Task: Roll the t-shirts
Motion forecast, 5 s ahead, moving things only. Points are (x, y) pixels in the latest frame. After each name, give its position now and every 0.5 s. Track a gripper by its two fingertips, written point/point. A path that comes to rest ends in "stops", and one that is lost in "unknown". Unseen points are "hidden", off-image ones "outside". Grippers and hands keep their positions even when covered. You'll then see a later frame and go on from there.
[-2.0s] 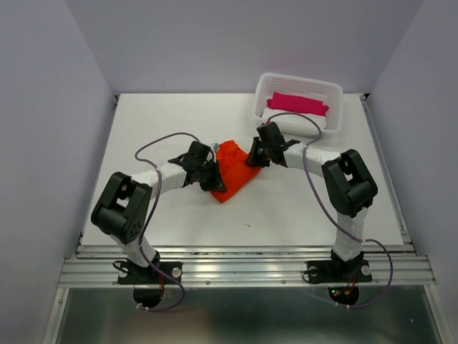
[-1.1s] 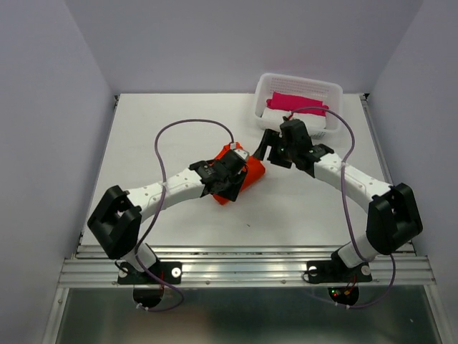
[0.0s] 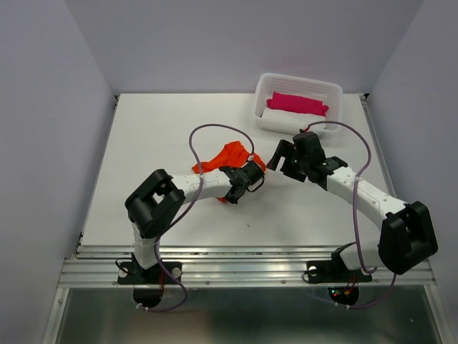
orange t-shirt: (232, 170) (243, 173) (245, 175) (245, 174) (245, 173) (246, 172) (247, 171) (247, 171) (248, 175) (250, 180) (251, 182)
robot's left gripper: (225, 194)/(228, 196) (239, 197)/(239, 197) (243, 196)/(243, 196) (243, 197)/(243, 197) (243, 198)/(243, 198) (229, 187)/(246, 199) (231, 190)/(244, 200) (242, 189)/(244, 191) (248, 192)/(250, 193) (251, 197)/(252, 197) (251, 200)/(252, 200)
robot's right gripper: (268, 165)/(286, 173) (258, 183)/(274, 193) (253, 177)/(264, 189) (253, 173)/(264, 186) (258, 173)/(260, 175) (255, 168)/(256, 170) (253, 168)/(255, 169) (255, 168)/(257, 170) (256, 164)/(269, 177) (270, 156)/(285, 169) (268, 165)/(273, 168)

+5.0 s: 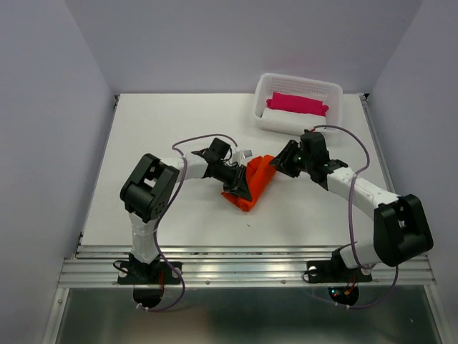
orange t-shirt: (251, 182) (249, 180) (248, 179) (246, 176) (245, 174) (246, 174) (247, 174) (248, 176) (248, 180) (246, 186) (244, 189)
robot's left gripper: (251, 200)/(252, 200) (250, 199)/(251, 199) (236, 195)/(249, 195) (220, 179)/(234, 180) (243, 178)/(245, 178) (236, 184)/(236, 184) (234, 178)/(234, 178) (233, 180)/(233, 180) (225, 179)/(225, 179) (225, 161)/(225, 161) (201, 167)/(217, 164)
robot's right gripper: (268, 163)/(274, 168) (261, 167)/(264, 170) (256, 161)/(259, 164) (253, 159)/(255, 161) (251, 157)/(253, 160) (254, 157)/(258, 160) (260, 151)/(264, 153) (262, 155)/(266, 156) (270, 177)/(274, 178) (269, 171)/(284, 177) (268, 190)/(286, 198)

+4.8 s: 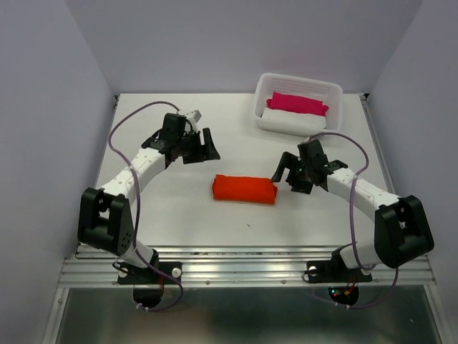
robot's left gripper: (205, 160)/(220, 157) (204, 178)/(218, 172) (201, 180)/(215, 173) (199, 180)/(212, 173) (200, 190)/(215, 182) (208, 189)/(218, 183) (214, 190)/(217, 188) (213, 189)/(217, 186) (201, 188)/(216, 180) (203, 199)/(217, 191) (214, 196)/(222, 190)
robot's right gripper: (271, 181)/(290, 189) (265, 190)/(277, 197) (261, 185)/(274, 193) (260, 185)/(274, 192) (261, 187)/(263, 188) (261, 186)/(262, 187) (259, 184)/(265, 188) (261, 180)/(276, 188) (261, 182)/(277, 190) (260, 184)/(275, 192) (256, 184)/(266, 190)

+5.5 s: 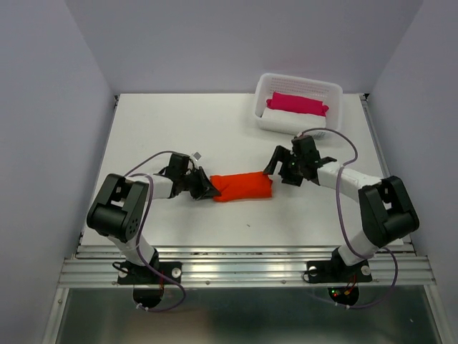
orange t-shirt: (241, 186) (243, 192) (243, 194) (243, 194) (243, 194) (242, 194) (242, 195) (241, 195) (241, 194) (244, 187) (259, 153)
white plastic basket: (298, 105) (298, 105) (298, 107) (298, 113) (297, 121) stops
rolled pink t-shirt: (297, 104) (297, 104) (297, 105) (297, 110) (296, 119) stops
rolled white t-shirt: (293, 121) (293, 121) (293, 122) (293, 128) (292, 136) stops
robot's left gripper: (219, 194)/(219, 194) (219, 197)/(219, 197) (219, 199)/(219, 199) (219, 199)/(219, 199) (219, 199)/(219, 199) (218, 199)/(218, 199) (218, 199)/(218, 199) (218, 199)/(218, 199) (218, 198)/(218, 198) (220, 192)/(220, 192) (236, 147)/(236, 147)
robot's right gripper: (263, 173)/(280, 181) (273, 112)/(294, 119) (271, 110)/(290, 117) (266, 123)/(284, 130) (268, 134)/(285, 141) (282, 129)/(302, 136) (269, 194)/(286, 204) (250, 194)/(265, 204) (257, 191)/(270, 200) (264, 192)/(265, 193) (281, 154)/(283, 154)

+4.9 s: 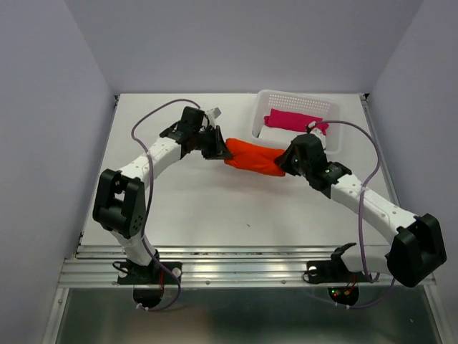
orange t-shirt: (255, 158) (285, 121) (294, 129) (294, 133) (293, 134) stops
robot's left gripper: (232, 157)/(232, 157) (262, 116)/(262, 116) (273, 126)/(273, 126) (273, 133)/(273, 133) (272, 136)/(272, 136) (266, 137)/(276, 136) (264, 124)/(275, 123) (272, 121)/(280, 120) (275, 139)/(280, 138) (276, 125)/(283, 124) (238, 111)/(253, 112)
robot's right gripper: (278, 160)/(279, 161) (307, 127)/(309, 128) (317, 135)/(318, 136) (316, 139)/(318, 140) (315, 140)/(318, 141) (313, 136)/(328, 143) (316, 119)/(331, 126) (312, 125)/(317, 127) (309, 134)/(312, 135) (313, 117)/(323, 122) (320, 123)/(342, 133)

